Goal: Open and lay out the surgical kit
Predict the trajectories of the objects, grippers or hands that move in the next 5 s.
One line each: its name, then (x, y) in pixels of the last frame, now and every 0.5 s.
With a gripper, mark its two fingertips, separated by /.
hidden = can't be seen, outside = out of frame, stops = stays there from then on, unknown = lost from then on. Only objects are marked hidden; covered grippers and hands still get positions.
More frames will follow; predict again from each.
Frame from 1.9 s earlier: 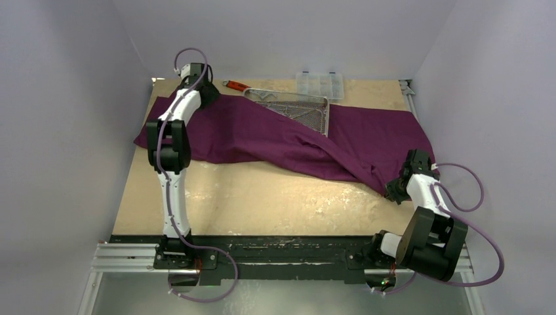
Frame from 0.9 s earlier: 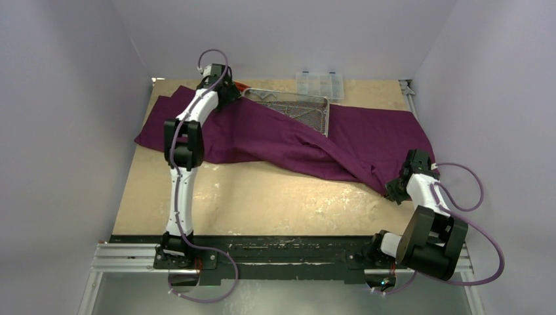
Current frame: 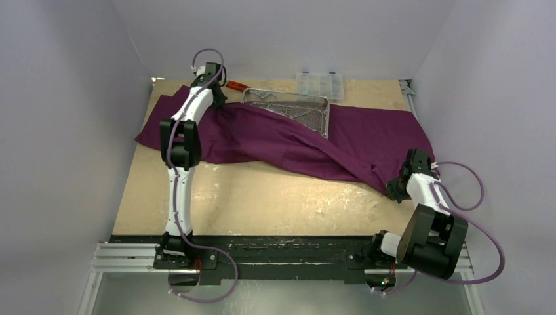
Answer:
purple cloth wrap: (290, 140) (290, 141) (282, 144) (278, 161) (275, 169) stops
robot's left gripper: (217, 105)/(217, 104) (199, 108)/(199, 108) (161, 160)/(161, 160) (154, 207)/(158, 200) (141, 172)/(152, 155) (169, 131)/(183, 120) (176, 125)/(189, 117) (165, 130)/(177, 121) (159, 127)/(169, 118) (154, 125)/(163, 116) (151, 120)/(158, 113)
robot's right gripper: (389, 195)/(389, 195) (389, 195)/(389, 195) (390, 203)/(390, 203) (403, 212)/(404, 214) (417, 175)/(425, 195) (392, 136)/(409, 153) (372, 128)/(391, 136) (372, 120)/(390, 127) (373, 112)/(384, 116) (375, 109)/(375, 109) (376, 105)/(382, 108)

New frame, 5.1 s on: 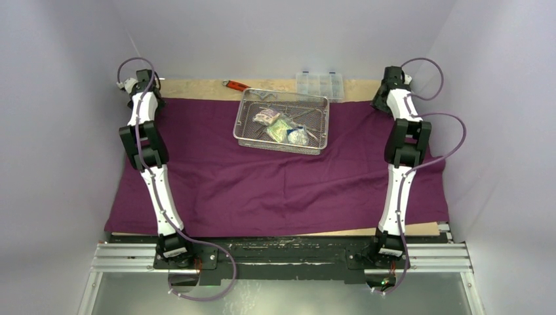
robot's left gripper: (150, 120)/(157, 112) (157, 120)/(166, 112) (160, 121)/(169, 112) (162, 119)/(171, 110) (162, 118)/(170, 109) (162, 119)/(170, 110) (161, 120)/(170, 112) (160, 121)/(169, 113) (159, 126)/(168, 119) (158, 119)/(166, 110) (164, 121)/(172, 113)
robot's right gripper: (379, 107)/(392, 114) (393, 94)/(410, 100) (397, 101)/(413, 104) (394, 101)/(400, 102) (397, 102)/(397, 102) (408, 85)/(408, 85) (389, 96)/(409, 100) (376, 100)/(391, 105) (364, 105)/(377, 110) (376, 75)/(391, 83) (390, 99)/(396, 103)

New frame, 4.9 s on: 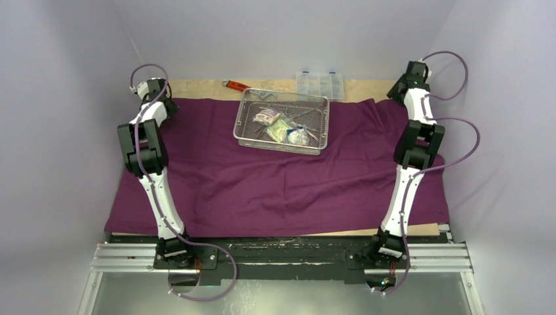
robot's left gripper: (163, 121)/(171, 113) (165, 121)/(173, 113) (161, 121)/(169, 113) (173, 105)/(184, 99) (199, 111)/(211, 107) (193, 114)/(205, 110) (177, 113)/(188, 107) (173, 110)/(185, 105) (173, 111)/(186, 105) (170, 122)/(183, 116) (168, 124)/(179, 118)
robot's right gripper: (391, 95)/(397, 100) (391, 105)/(396, 109) (395, 104)/(410, 111) (369, 87)/(388, 94) (346, 112)/(365, 117) (344, 117)/(363, 123) (332, 109)/(350, 115) (335, 109)/(353, 116) (350, 107)/(369, 115) (363, 129)/(380, 137) (371, 136)/(387, 146)

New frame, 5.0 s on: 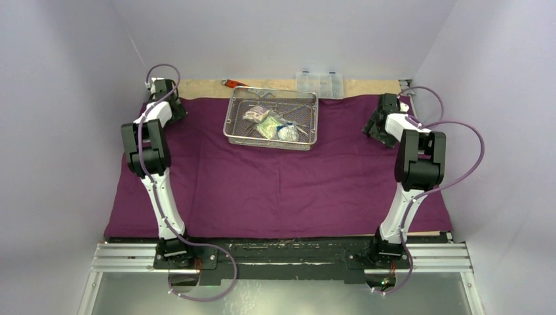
robot's left gripper: (167, 125)/(179, 118) (165, 130)/(176, 122) (154, 114)/(170, 104) (154, 99)/(164, 93) (158, 112)/(165, 108) (148, 112)/(155, 106) (146, 112)/(156, 105) (137, 137)/(150, 126) (147, 192)/(156, 181) (149, 202)/(155, 190) (140, 204)/(144, 192)
robot's right gripper: (371, 136)/(388, 146) (372, 137)/(386, 146) (372, 132)/(391, 143) (374, 128)/(383, 134) (373, 132)/(380, 137) (371, 134)/(379, 140) (369, 125)/(382, 135) (374, 121)/(392, 134) (383, 175)/(399, 188) (388, 191)/(399, 207) (395, 194)/(403, 211)

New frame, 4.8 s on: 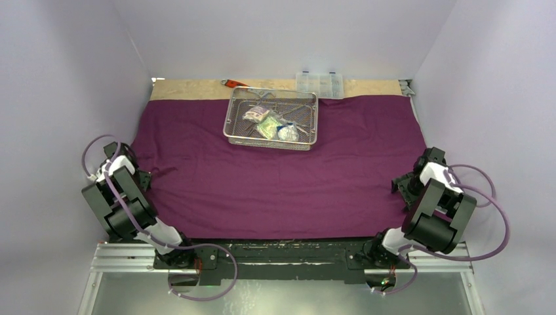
robot's left gripper: (144, 203)/(148, 191) (136, 208)/(140, 196) (133, 175)/(141, 160) (154, 175)/(163, 162) (149, 185)/(159, 172) (140, 192)/(150, 179) (147, 147)/(158, 135) (142, 131)/(155, 121) (147, 134)/(160, 126) (147, 128)/(159, 120) (131, 125)/(144, 115)
robot's right gripper: (395, 193)/(404, 211) (400, 199)/(407, 217) (412, 175)/(420, 193) (401, 176)/(410, 194) (406, 188)/(414, 208) (412, 191)/(419, 209) (399, 141)/(414, 159) (394, 114)/(410, 131) (389, 125)/(403, 140) (389, 128)/(402, 144) (391, 134)/(403, 150)

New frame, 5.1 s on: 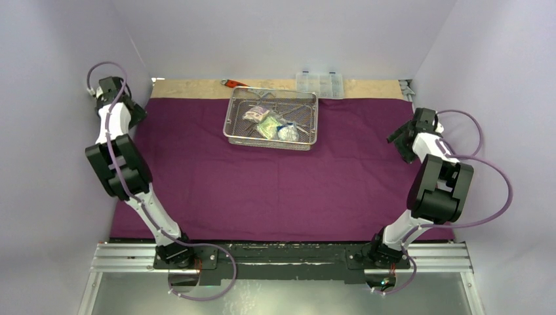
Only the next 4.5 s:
robot's left gripper: (128, 133)/(141, 122) (139, 183)/(145, 174) (133, 193)/(139, 183) (147, 135)/(156, 124) (173, 115)/(182, 106) (169, 119)/(177, 111) (161, 122)/(169, 114) (164, 117)/(173, 109) (169, 112)/(178, 104) (195, 120)/(205, 113)
robot's right gripper: (391, 143)/(402, 156) (389, 163)/(396, 172) (396, 167)/(404, 176) (393, 120)/(408, 134) (359, 100)/(377, 106) (354, 103)/(374, 103) (364, 101)/(385, 101) (374, 103)/(391, 106) (335, 106)/(344, 111) (313, 119)/(323, 124)

